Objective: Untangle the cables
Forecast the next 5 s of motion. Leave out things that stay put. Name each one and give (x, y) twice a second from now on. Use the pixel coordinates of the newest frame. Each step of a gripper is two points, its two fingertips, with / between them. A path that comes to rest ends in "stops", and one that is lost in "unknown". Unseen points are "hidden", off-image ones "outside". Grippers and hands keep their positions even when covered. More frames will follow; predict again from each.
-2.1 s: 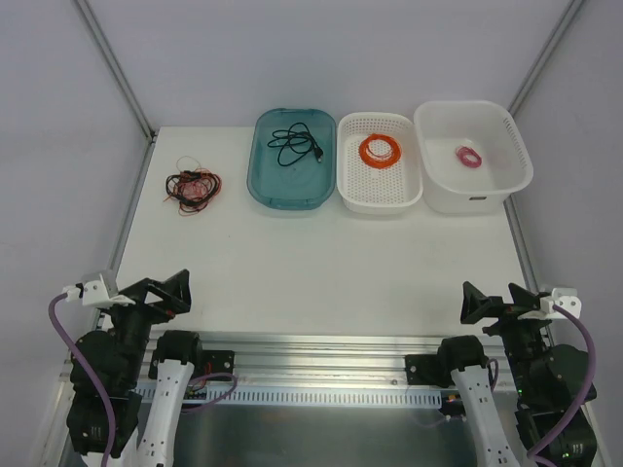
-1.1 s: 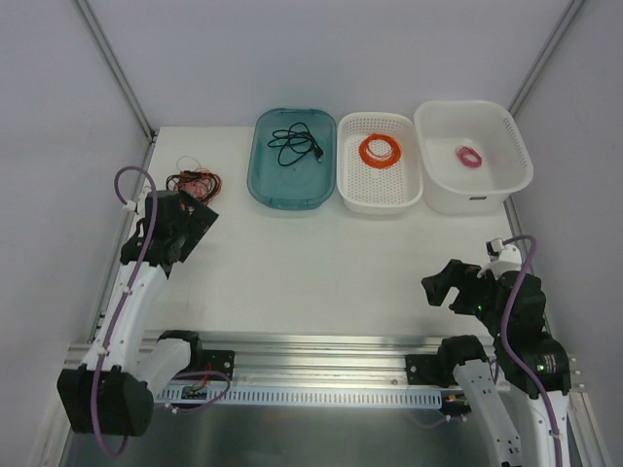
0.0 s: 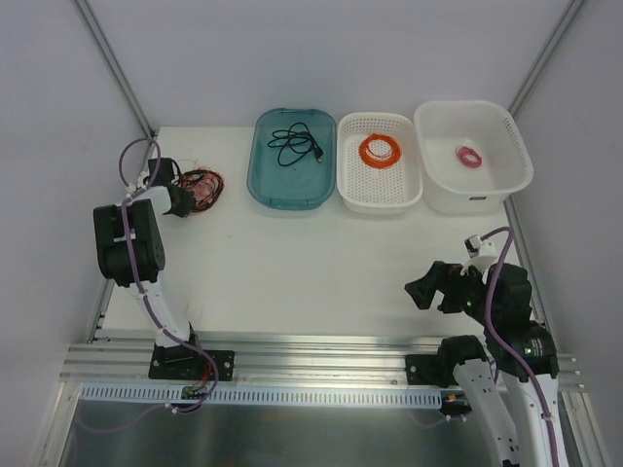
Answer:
black cable: (198, 190) (252, 245) (305, 288) (306, 291) (306, 291) (302, 287) (281, 275) (270, 268) (263, 262) stops
thin orange wire: (201, 191) (257, 246) (311, 289) (311, 292) (311, 292) (316, 287) (340, 274) (369, 254) (381, 249) (335, 266) (334, 269)
thin orange wire: (201, 193) (256, 248) (309, 291) (309, 294) (309, 294) (310, 290) (296, 282) (285, 273) (280, 266) stops
thin orange wire: (200, 191) (255, 246) (308, 289) (308, 292) (308, 292) (306, 288) (287, 280) (276, 272) (271, 266) stops
thin pink wire: (198, 190) (254, 245) (308, 286) (308, 289) (308, 289) (304, 286) (281, 280) (271, 273) (265, 267) stops
robot's left gripper: (194, 208)/(194, 207) (237, 261)/(238, 260) (284, 296)/(286, 296) (284, 291)/(300, 289) (283, 289)/(298, 286) (276, 282)/(289, 279) (254, 276)/(266, 271) (246, 270)/(259, 264) (225, 264)/(238, 257) (226, 261)/(248, 251) (229, 274)/(254, 264)
robot's right gripper: (407, 285)/(436, 285) (394, 295)/(420, 291) (355, 314)/(379, 303) (317, 305)/(334, 298) (318, 302)/(320, 302) (344, 288)/(344, 288) (427, 252)/(427, 252) (510, 230)/(510, 230) (541, 219)/(541, 219) (403, 260)/(404, 260) (359, 273)/(383, 265)

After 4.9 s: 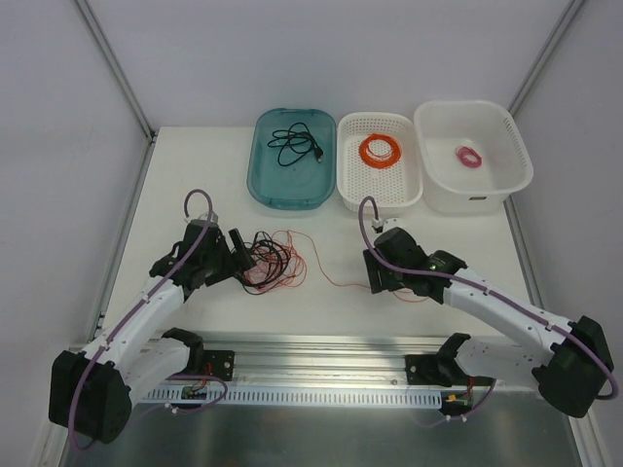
black cable: (263, 262) (263, 262) (263, 262) (263, 262) (275, 265) (283, 271) stops
thin orange wire: (333, 269) (338, 270) (343, 270) (344, 268) (350, 251) (350, 245) (363, 272) (372, 287) (374, 286) (376, 278) (377, 233)
thin orange wire: (278, 267) (278, 267) (278, 267) (278, 267) (290, 277) (301, 291) (304, 296) stops
thin orange wire: (270, 266) (270, 266) (270, 266) (270, 266) (279, 273) (285, 282) stops
thin pink wire: (265, 267) (265, 267) (265, 267) (265, 267) (271, 272) (274, 278) stops
robot's left gripper: (229, 273)/(254, 262) (230, 278)/(254, 267) (232, 282)/(255, 272) (233, 281)/(254, 271) (236, 272)/(254, 262) (232, 280)/(251, 270) (218, 268)/(246, 257) (207, 260)/(241, 256) (203, 260)/(237, 258) stops
robot's right gripper: (372, 281)/(395, 275) (320, 254)/(340, 245) (306, 252)/(320, 245) (315, 245)/(315, 245) (337, 197)/(337, 197) (351, 183)/(351, 183) (383, 240)/(383, 240) (391, 293)/(397, 293) (379, 294)/(401, 294) (389, 291)/(398, 291) (392, 269)/(392, 269)

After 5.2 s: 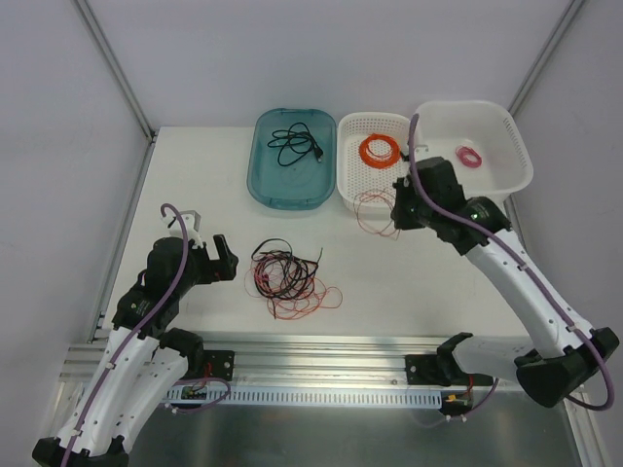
black cable: (284, 273) (284, 273) (284, 273) (284, 273) (284, 273) (284, 273) (287, 272) (290, 269) (311, 256) (317, 260) (320, 263)
thin orange wire: (378, 212) (381, 143) (378, 157) (376, 187) stops
thin orange wire: (304, 296) (304, 296) (304, 296) (304, 296) (304, 296) (304, 296) (306, 289) (310, 277) (334, 241) (343, 247) (352, 254)
thin orange wire: (286, 284) (286, 284) (286, 284) (286, 284) (286, 284) (286, 284) (289, 282) (294, 279) (325, 254) (331, 261) (333, 268)
thin pink wire: (274, 280) (274, 280) (274, 280) (274, 280) (274, 280) (274, 280) (278, 279) (284, 278) (319, 261) (327, 269) (330, 276)
robot's left gripper: (202, 260)/(236, 258) (202, 259)/(236, 257) (202, 259)/(236, 257) (202, 259)/(237, 257) (209, 262)/(242, 260) (212, 263)/(245, 262) (212, 263)/(245, 262) (213, 263)/(245, 263) (218, 264)/(250, 265) (271, 258)/(301, 263) (328, 251)/(361, 254)
robot's right gripper: (394, 214)/(394, 214) (398, 143)/(398, 143) (386, 156)/(386, 156) (375, 176)/(398, 177) (364, 212)/(389, 212) (339, 285)/(353, 285) (333, 292)/(335, 292) (339, 253)/(339, 253) (343, 192)/(343, 192) (345, 200)/(345, 200) (374, 207)/(374, 207)

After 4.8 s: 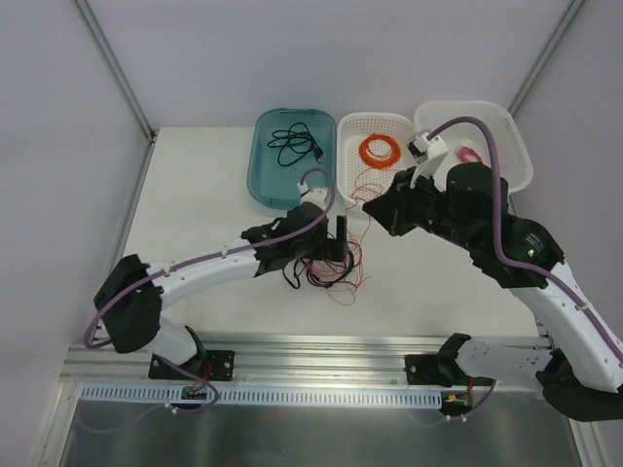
black cable: (320, 263) (319, 265) (249, 269) (226, 276) (216, 279) stops
thin orange wire: (349, 253) (356, 255) (385, 234) (401, 239) (442, 284) (416, 290) (338, 261) (331, 270) (331, 272) (331, 273) (336, 278)
thin orange wire: (334, 267) (332, 269) (271, 269) (244, 273) (232, 269) (231, 267) stops
thin pink wire: (331, 274) (329, 277) (264, 275) (250, 278) (238, 274) stops
robot's left gripper: (315, 244)/(348, 249) (318, 260)/(349, 262) (244, 262)/(275, 255) (217, 267)/(247, 256) (211, 261)/(243, 248) (220, 246)/(253, 239) (213, 235)/(248, 240) (207, 249)/(242, 255) (198, 247)/(234, 250) stops
robot's right gripper: (366, 204)/(366, 204) (391, 206)/(391, 206) (459, 183)/(459, 183) (484, 190)/(484, 190) (454, 223)/(454, 223) (393, 254)/(393, 254) (375, 224)/(375, 224) (356, 272)/(374, 269) (314, 266)/(344, 255) (311, 278)/(338, 268) (327, 271)/(327, 271)

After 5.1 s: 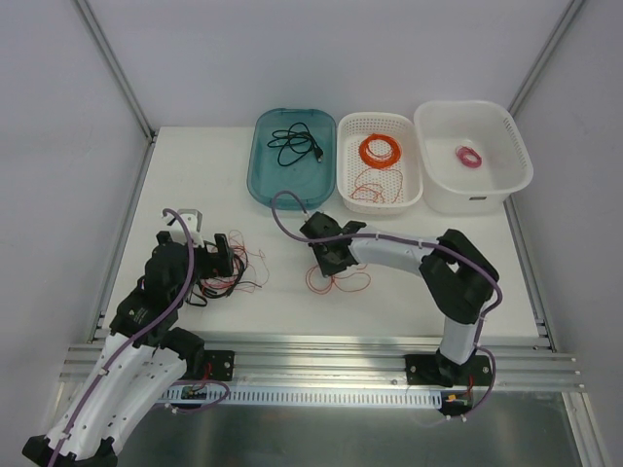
black cable: (215, 279) (215, 279) (215, 279) (215, 279) (215, 279) (215, 279) (215, 279) (284, 281) stops
thin orange wire: (337, 278) (363, 201) (376, 169) (374, 179) (371, 187) stops
thin orange wire: (231, 263) (231, 263) (231, 263) (231, 263) (231, 263) (231, 263) (232, 266) (294, 272) (302, 272) stops
thin pink wire: (235, 273) (235, 273) (235, 273) (235, 273) (235, 273) (235, 273) (236, 274) (296, 278) (305, 280) stops
robot's left gripper: (195, 246)/(232, 248) (194, 246)/(231, 248) (195, 247)/(232, 249) (195, 247)/(232, 249) (196, 248)/(233, 250) (212, 255)/(247, 254) (240, 274)/(272, 270) (323, 295)/(350, 313) (276, 276)/(309, 275) (259, 282)/(291, 275) (260, 285)/(291, 279)
robot's right gripper: (330, 271)/(330, 271) (354, 195)/(354, 195) (383, 138)/(383, 138) (377, 166)/(377, 166) (364, 178)/(391, 179) (380, 200)/(413, 200) (380, 245)/(411, 241) (385, 253)/(417, 248) (362, 258)/(384, 250) (320, 257)/(329, 250) (308, 258)/(315, 252)

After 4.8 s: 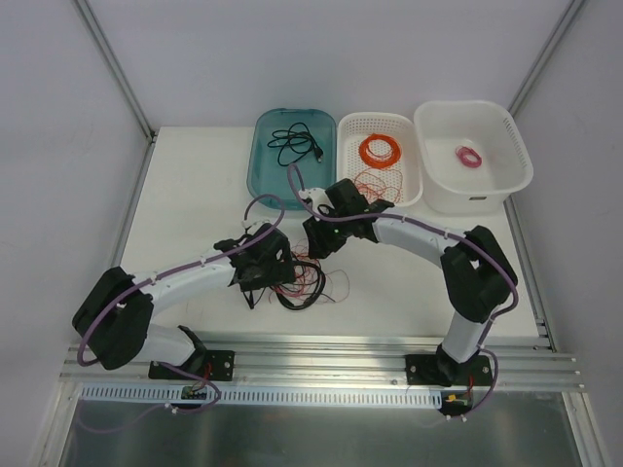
black cable: (288, 282) (288, 282) (284, 282) (280, 281) (269, 277) (261, 274) stops
thin orange wire: (304, 272) (306, 270) (324, 253) (341, 235) (400, 216) (407, 247) (395, 278) (393, 282) (392, 282) (390, 253) (385, 200)
thin pink wire: (308, 280) (307, 281) (302, 285) (296, 290) (286, 285) (279, 280) stops
robot's left gripper: (260, 286)/(291, 279) (259, 286)/(288, 280) (261, 285)/(275, 281) (258, 281)/(272, 276) (245, 276)/(258, 271) (233, 280)/(251, 274) (228, 264)/(258, 256) (225, 260)/(256, 255) (222, 260)/(254, 256) (219, 262)/(252, 259) (213, 261)/(247, 262)
robot's right gripper: (310, 256)/(318, 249) (311, 259)/(311, 259) (317, 228)/(317, 228) (382, 174)/(382, 174) (489, 148)/(489, 148) (405, 234)/(405, 234) (394, 282)/(407, 282) (380, 277)/(401, 278) (388, 276)/(388, 276) (387, 247)/(387, 247) (386, 166)/(386, 166)

